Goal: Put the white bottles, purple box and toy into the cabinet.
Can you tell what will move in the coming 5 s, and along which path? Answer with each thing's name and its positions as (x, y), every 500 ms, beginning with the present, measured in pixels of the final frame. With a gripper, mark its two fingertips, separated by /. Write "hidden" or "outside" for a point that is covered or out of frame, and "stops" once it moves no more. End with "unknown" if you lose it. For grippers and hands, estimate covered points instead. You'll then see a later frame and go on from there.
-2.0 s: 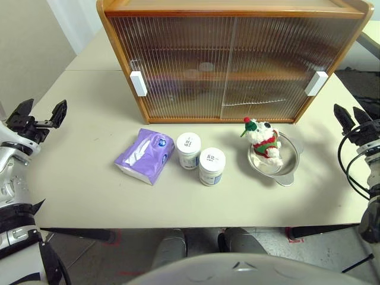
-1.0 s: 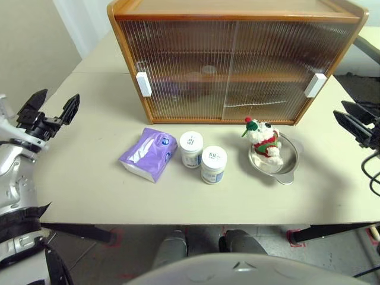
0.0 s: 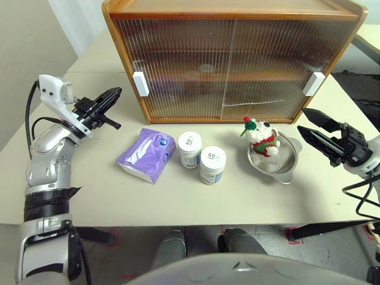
ribbed glass sliding door: (179, 65) (184, 65) (205, 66) (235, 66) (246, 66) (247, 66) (255, 68) (252, 68) (246, 67) (249, 68) (252, 69)
purple tissue pack: (146, 156) (145, 155) (143, 157) (140, 160) (139, 162) (139, 162) (143, 160) (138, 162) (136, 163) (139, 141) (143, 120)
white bottle: (190, 150) (189, 149) (187, 150) (182, 151) (183, 151) (183, 152) (187, 152) (182, 153) (179, 154) (181, 154) (183, 154)
white bottle: (213, 165) (211, 164) (210, 164) (206, 164) (206, 164) (207, 164) (210, 166) (205, 167) (202, 168) (204, 168) (206, 168)
left gripper: (119, 87)/(122, 89) (138, 85)/(140, 86) (160, 84)/(163, 87) (189, 86)/(192, 89) (200, 80)/(203, 82) (177, 90)/(185, 103) (110, 107)/(129, 119) (126, 157)/(133, 152) (133, 164)/(137, 157) (134, 144)/(138, 136) (136, 123)/(139, 115)
right gripper: (297, 126)/(302, 108) (296, 132)/(301, 114) (297, 135)/(303, 116) (301, 135)/(306, 114) (297, 131)/(304, 109) (284, 128)/(289, 106) (277, 129)/(279, 105) (274, 134)/(277, 110) (268, 133)/(273, 109) (273, 133)/(277, 108) (277, 133)/(281, 107)

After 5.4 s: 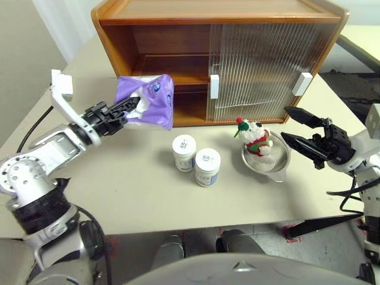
ribbed glass sliding door: (255, 69) (258, 70) (259, 70) (257, 69) (255, 70) (259, 70) (263, 71) (261, 70) (262, 69) (259, 69) (252, 68)
purple tissue pack: (145, 102) (157, 77) (164, 58) (162, 57) (168, 65) (172, 65) (176, 64) (172, 64) (172, 64) (172, 59) (171, 56)
left gripper: (137, 107)/(140, 99) (148, 83)/(149, 74) (155, 65)/(155, 56) (153, 61)/(153, 48) (152, 60)/(157, 32) (146, 43)/(164, 32) (141, 27)/(170, 33) (180, 67)/(187, 70) (168, 79)/(171, 80) (162, 68)/(165, 69) (169, 63)/(177, 68)
right gripper: (280, 132)/(284, 107) (283, 136)/(287, 111) (285, 137)/(289, 112) (284, 138)/(289, 114) (283, 138)/(288, 115) (284, 133)/(288, 110) stops

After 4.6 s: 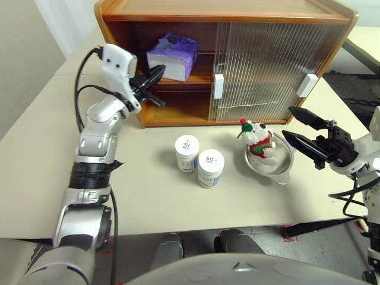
ribbed glass sliding door: (259, 69) (251, 68) (243, 68) (255, 69) (255, 69) (255, 70) (255, 70) (254, 70) (253, 69) (251, 68) (249, 68)
purple tissue pack: (172, 58) (170, 56) (167, 56) (180, 55) (179, 56) (179, 57) (179, 57) (178, 57) (177, 57) (174, 56) (173, 56)
white bottle: (187, 154) (182, 155) (178, 156) (185, 154) (183, 155) (184, 154) (184, 154) (180, 141) (175, 119) (174, 104) (174, 100)
white bottle: (211, 169) (206, 169) (202, 169) (208, 169) (207, 170) stops
left gripper: (162, 65)/(165, 66) (168, 62)/(178, 68) (164, 56)/(182, 69) (151, 136)/(166, 153) (161, 155)/(174, 175) (170, 154)/(184, 171) (179, 152)/(193, 168) (176, 139)/(193, 152) (169, 119)/(188, 128) (166, 106)/(186, 110) (166, 103)/(185, 106)
right gripper: (281, 130)/(289, 107) (282, 133)/(289, 108) (284, 137)/(289, 112) (277, 135)/(280, 110) (277, 135)/(279, 111) (277, 135)/(280, 111) (277, 135)/(280, 112) (275, 134)/(278, 111) (271, 133)/(275, 110) (269, 135)/(273, 112) (269, 135)/(274, 113)

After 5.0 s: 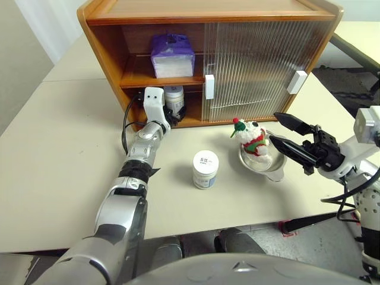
ribbed glass sliding door: (249, 68) (245, 66) (241, 66) (237, 66) (239, 66) (248, 66) (256, 66) stops
purple tissue pack: (173, 56) (168, 56) (164, 56) (159, 57) (162, 56) (174, 55) (183, 54) (184, 52) (182, 52) stops
white bottle: (174, 100) (170, 100) (171, 100) (172, 101) (176, 101) (185, 99) (191, 98) (192, 97) (191, 98) (193, 97) (200, 97)
white bottle: (205, 170) (202, 170) (201, 169) (199, 169) (200, 168) (206, 164) (212, 163) (214, 164) stops
left gripper: (166, 103)/(185, 106) (161, 102)/(182, 105) (159, 106)/(182, 109) (156, 110)/(183, 114) (151, 112)/(167, 115) (158, 104)/(164, 106) (165, 101)/(169, 102) (175, 104)/(179, 105) (174, 103)/(178, 104) (179, 98)/(183, 99) (185, 102)/(190, 103)

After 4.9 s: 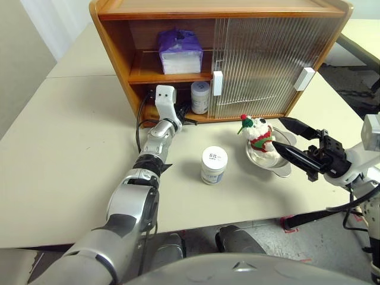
purple tissue pack: (180, 52) (180, 52) (188, 52) (185, 52) (183, 53) (176, 55) (175, 55) (186, 52) (187, 52) (186, 52) (182, 52)
white bottle: (214, 165) (214, 165) (217, 164) (215, 164) (214, 164) (211, 163) (183, 147) (158, 105) (174, 103) (177, 97) (175, 97)
left gripper: (186, 100)/(189, 102) (179, 106)/(192, 108) (173, 135)/(185, 155) (191, 143)/(201, 167) (209, 151)/(217, 180) (215, 157)/(224, 179) (184, 141)/(199, 157) (153, 102)/(175, 109) (167, 105)/(187, 109) (169, 100)/(189, 104) (167, 101)/(188, 105)
right gripper: (272, 141)/(278, 118) (272, 141)/(278, 117) (273, 137)/(277, 113) (274, 138)/(279, 114) (275, 139)/(280, 114) (274, 137)/(280, 114) (270, 137)/(275, 114) (265, 137)/(269, 112) (265, 141)/(268, 115) (266, 139)/(270, 114) (268, 140)/(272, 115)

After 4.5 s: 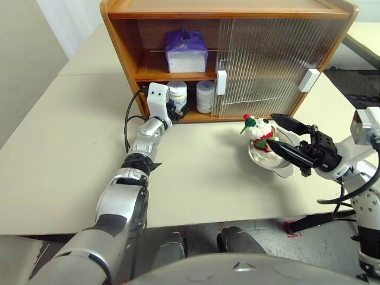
ribbed glass sliding door: (262, 65) (258, 64) (254, 63) (254, 63) (260, 64) (263, 64) (265, 65) (261, 64) (255, 64) (250, 64) (247, 63)
purple tissue pack: (186, 52) (182, 52) (178, 52) (178, 52) (184, 51) (188, 51) (189, 52) (186, 52) (180, 53) (176, 54) (175, 54)
white bottle: (205, 97) (202, 97) (198, 97) (199, 97) (203, 97) (206, 97) (208, 97) (204, 97) (199, 97) (195, 98) (194, 98)
left gripper: (169, 100)/(189, 104) (167, 101)/(188, 105) (165, 102)/(186, 105) (160, 106)/(182, 113) (182, 116)/(193, 123) (204, 110)/(209, 113) (218, 96)/(221, 98) (233, 96)/(236, 98) (240, 91)/(243, 94) (225, 85)/(228, 87) (216, 86)/(219, 88)
right gripper: (266, 139)/(270, 114) (268, 140)/(272, 115) (270, 141)/(275, 116) (272, 141)/(276, 117) stops

